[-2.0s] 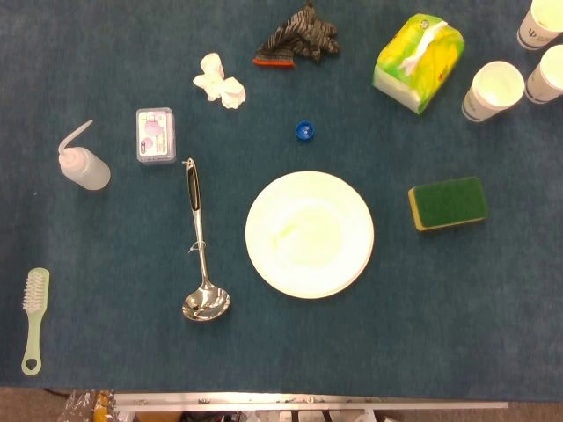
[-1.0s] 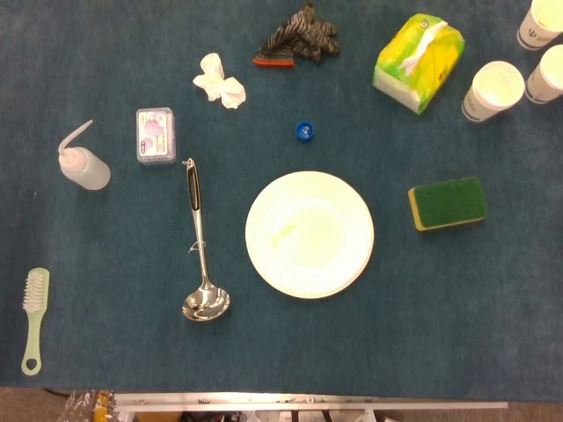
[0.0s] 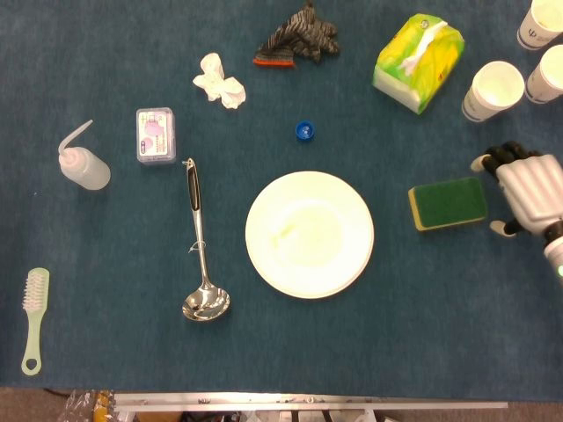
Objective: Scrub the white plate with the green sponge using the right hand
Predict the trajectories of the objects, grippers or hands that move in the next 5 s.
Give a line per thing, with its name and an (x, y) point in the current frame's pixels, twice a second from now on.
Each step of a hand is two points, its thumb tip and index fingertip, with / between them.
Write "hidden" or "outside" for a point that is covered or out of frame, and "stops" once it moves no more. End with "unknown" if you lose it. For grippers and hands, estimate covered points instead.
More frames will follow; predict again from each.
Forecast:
green and yellow sponge: (448, 204) (448, 204) (448, 204) (432, 200) (393, 195) (356, 209) (336, 216) (317, 222) (305, 224) (309, 222) (317, 218)
right robot hand: (493, 225)/(473, 168) (478, 228)/(457, 171) (464, 228)/(446, 177) (448, 221)/(433, 175) (413, 215)/(391, 170) (376, 225)/(349, 184) (357, 229)/(329, 192) (339, 234)/(309, 199) (326, 236)/(296, 201) (330, 234)/(299, 200) (338, 229)/(307, 195)

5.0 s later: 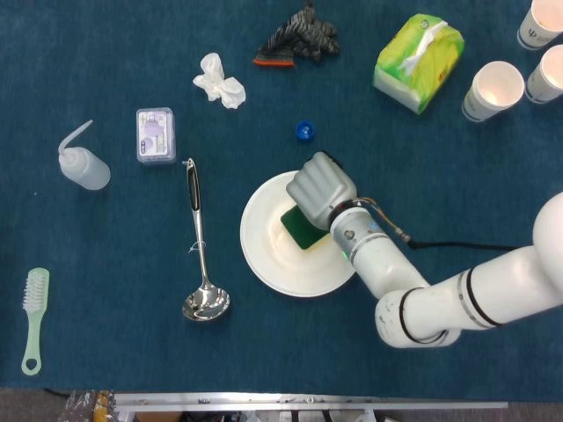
green and yellow sponge: (317, 218) (302, 228) (326, 214) (313, 220) (321, 216) (329, 208) (317, 212) (329, 209) (356, 189) (425, 187) (441, 188)
white plate: (304, 233) (296, 239) (318, 226) (318, 226) (318, 226) (318, 226) (320, 225) (326, 223) stops
right robot hand: (338, 229)/(307, 195) (323, 239)/(291, 206) (347, 224)/(317, 192) (334, 230)/(303, 198) (342, 227)/(311, 194) (351, 219)/(320, 185) (338, 223)/(308, 188) (350, 221)/(320, 186) (378, 202)/(350, 164) (447, 205)/(421, 161) (452, 214)/(412, 134)

